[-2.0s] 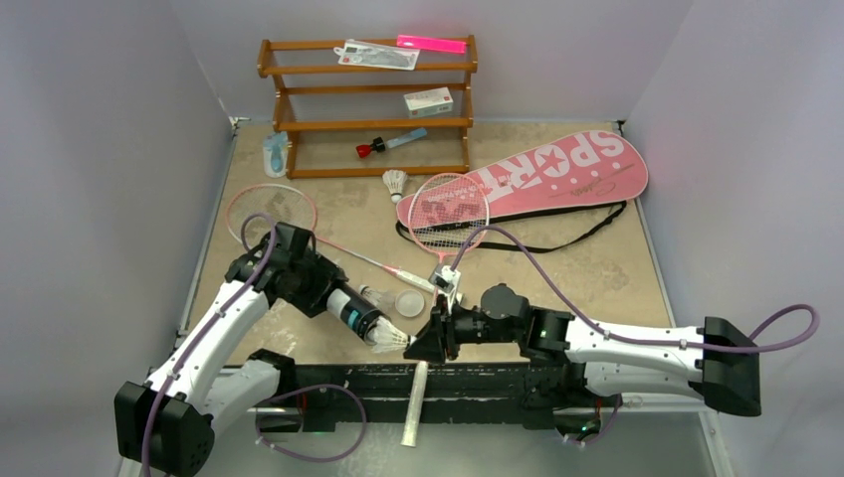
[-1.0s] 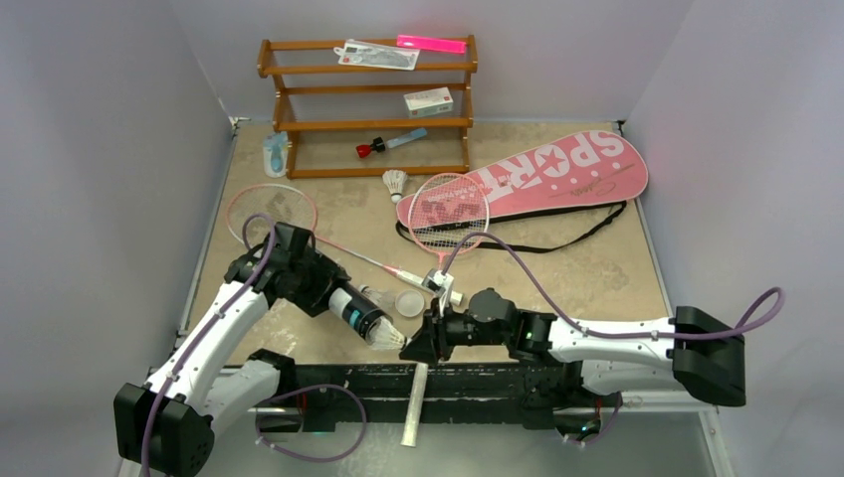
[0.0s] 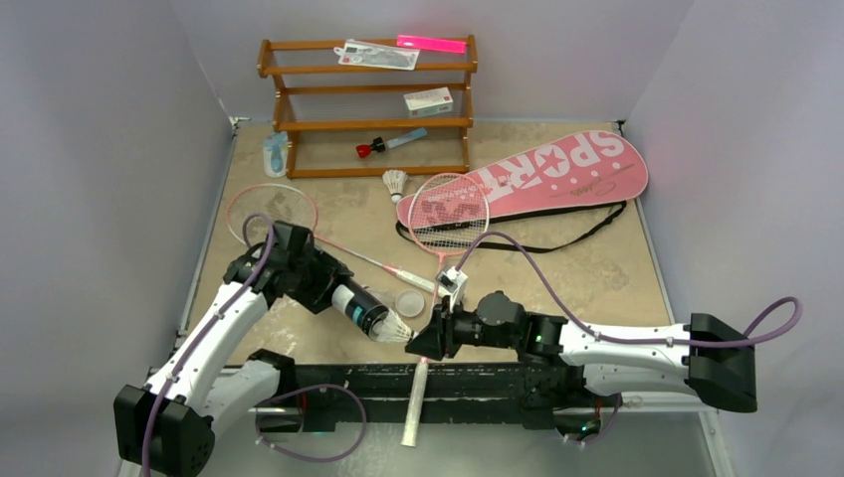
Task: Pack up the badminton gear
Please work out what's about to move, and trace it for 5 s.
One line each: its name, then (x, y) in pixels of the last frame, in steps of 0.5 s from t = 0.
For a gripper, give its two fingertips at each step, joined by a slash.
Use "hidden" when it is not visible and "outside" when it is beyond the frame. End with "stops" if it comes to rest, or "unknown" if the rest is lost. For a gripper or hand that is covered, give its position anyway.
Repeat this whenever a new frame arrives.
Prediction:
black shuttlecock tube: (320, 285) (318, 286) (313, 288) (307, 290) (301, 293) stops
white feather shuttlecock: (393, 331) (390, 329) (390, 329) (388, 329) (383, 329) (377, 329) (377, 329) (376, 328) (382, 332) (381, 352) (376, 373)
robot's left gripper: (336, 299)/(350, 275) (331, 302)/(345, 277) (320, 308)/(332, 282) (314, 309)/(327, 283) (309, 310)/(322, 285) (306, 314)/(320, 288) (306, 314)/(320, 289) (307, 313)/(321, 288) (313, 314)/(326, 289) (318, 313)/(331, 288) (305, 311)/(319, 286)
robot's right gripper: (406, 346)/(411, 341) (402, 347)/(408, 342) (404, 347)/(411, 342) (401, 345)/(409, 340) (397, 345)/(405, 340) (391, 345)/(399, 340) (391, 345)/(400, 340) (389, 344)/(397, 339) (379, 344)/(397, 333) (386, 345)/(414, 326) (393, 372)/(406, 341)

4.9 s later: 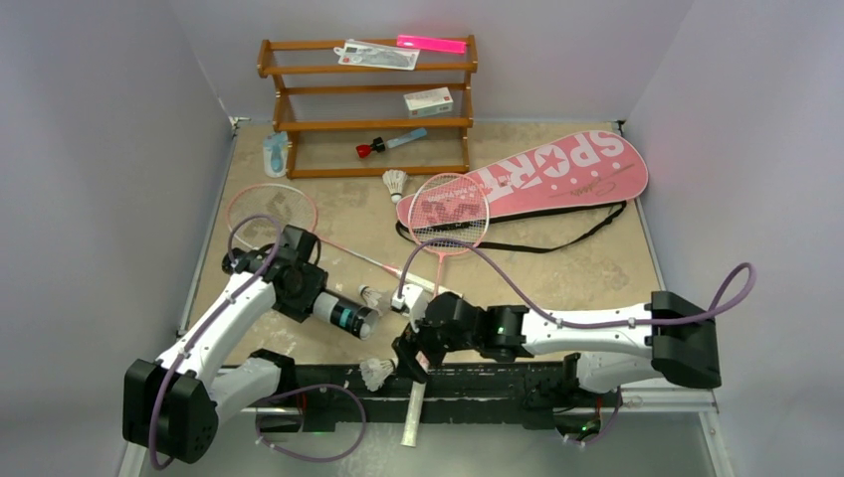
black shuttlecock tube: (299, 294) (295, 287) (292, 280) (291, 278) (293, 293) (301, 307) stops
white feather shuttlecock: (377, 373) (375, 374) (374, 372) (380, 355) (420, 320) (456, 300) (461, 304) stops
robot's left gripper: (307, 312)/(321, 287) (297, 302)/(312, 278) (299, 300)/(315, 276) (295, 292)/(311, 268) (298, 315)/(313, 291) (318, 323)/(335, 301) (296, 289)/(326, 265) (295, 243)/(337, 250) (358, 268)/(364, 310) (343, 311)/(334, 352) (337, 314)/(326, 356)
robot's right gripper: (397, 371)/(412, 342) (394, 377)/(398, 344) (387, 381)/(388, 353) (386, 368)/(386, 356) (418, 330)/(425, 320) (463, 311)/(472, 307) (461, 316)/(470, 312) stops

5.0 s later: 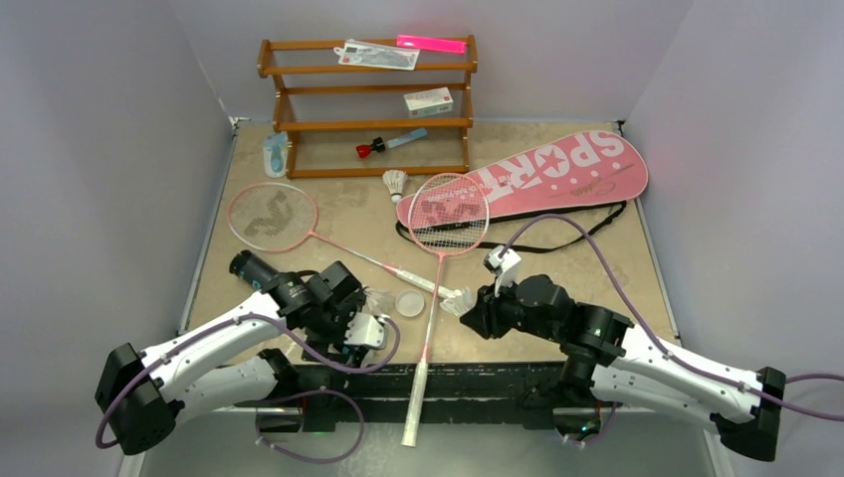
black shuttlecock tube: (305, 306) (305, 306) (309, 304) (326, 301) (340, 299) (339, 299) (340, 300) (343, 303) stops
white feather shuttlecock: (460, 306) (471, 307) (473, 309) (460, 314) (451, 316) (469, 304) (469, 303) (457, 307) (446, 311) (445, 324) (434, 326)
robot's left gripper: (336, 314)/(325, 356) (350, 318)/(337, 357) (368, 321)/(357, 349) (388, 306)/(382, 336) (395, 290)/(394, 323) (393, 283)/(396, 317) (395, 284)/(398, 319) (401, 294)/(400, 328) (402, 299)/(400, 333) stops
robot's right gripper: (462, 318)/(469, 311) (472, 319)/(480, 313) (476, 322)/(483, 316) (460, 328)/(467, 321) (453, 329)/(458, 322) (470, 318)/(477, 313) (467, 313)/(475, 310) (456, 322)/(463, 316) (452, 326)/(457, 318) (452, 337)/(456, 329) (441, 338)/(446, 331)

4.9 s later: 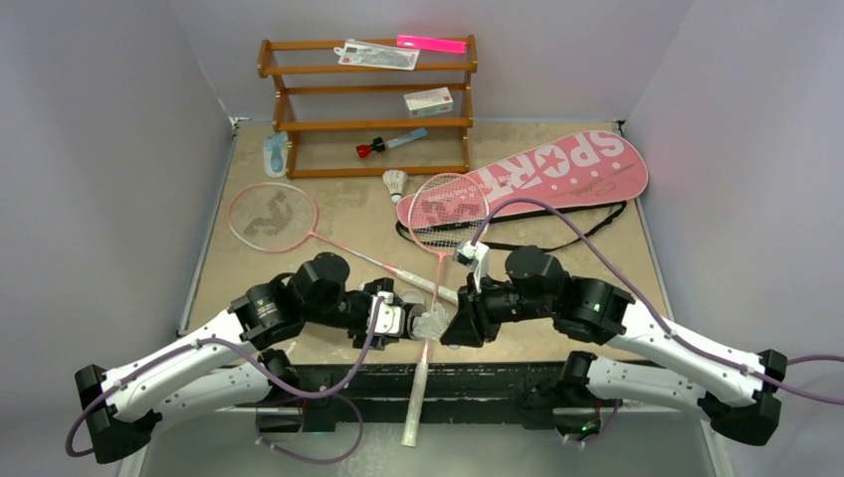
white feather shuttlecock: (434, 325) (431, 331) (432, 335) (438, 340) (441, 344) (434, 345) stops
robot's left gripper: (403, 305)/(399, 338) (402, 303)/(398, 337) (403, 311)/(396, 344) (403, 314)/(396, 347) (405, 316)/(397, 348) (405, 318)/(397, 350) (405, 324)/(395, 357) stops
robot's right gripper: (441, 338)/(446, 330) (438, 344)/(443, 337) (440, 348)/(444, 340) (444, 351)/(448, 344) (448, 355)/(452, 349) (442, 356)/(446, 350) stops

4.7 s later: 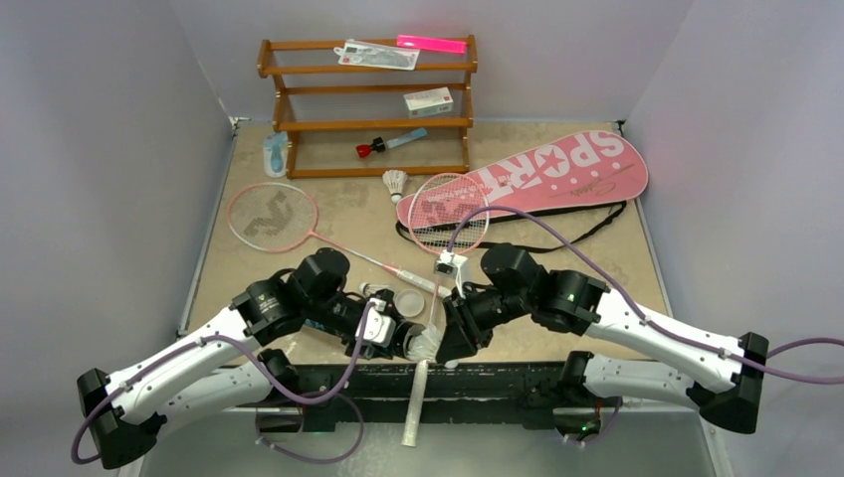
robot's right gripper: (437, 357)/(441, 350) (435, 357)/(440, 351) (434, 358)/(439, 352) (433, 359)/(438, 353) (431, 357)/(436, 352) (431, 357)/(437, 351) (429, 362)/(434, 357) (428, 366)/(432, 361) (428, 369)/(432, 363) (427, 370)/(431, 365) (426, 362)/(430, 357)

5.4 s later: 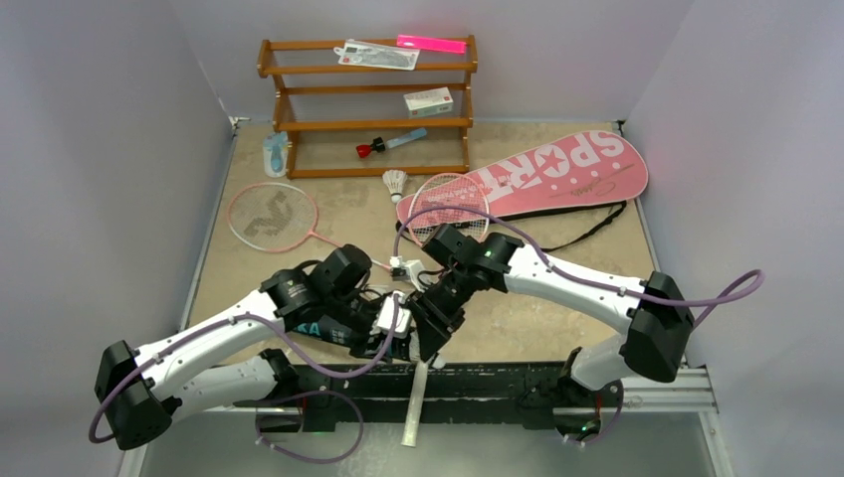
black shuttlecock tube: (335, 328) (335, 321) (332, 311) (331, 307) (331, 307) (331, 308) stops
white feather shuttlecock: (421, 349) (425, 326) (422, 306) (419, 298) (418, 295) (419, 299) (420, 303) (422, 309) stops
robot's left gripper: (403, 330)/(393, 360) (405, 315)/(398, 346) (396, 291)/(396, 322) (395, 285)/(395, 317) (394, 283)/(395, 316) (394, 283)/(395, 315) (398, 289)/(397, 321) (400, 296)/(397, 327) stops
robot's right gripper: (422, 360)/(429, 351) (421, 343)/(438, 318) (439, 318)/(457, 292) (426, 306)/(439, 284) (426, 307)/(435, 290) (430, 305)/(433, 298) (431, 313)/(435, 306) (435, 321)/(438, 314) stops

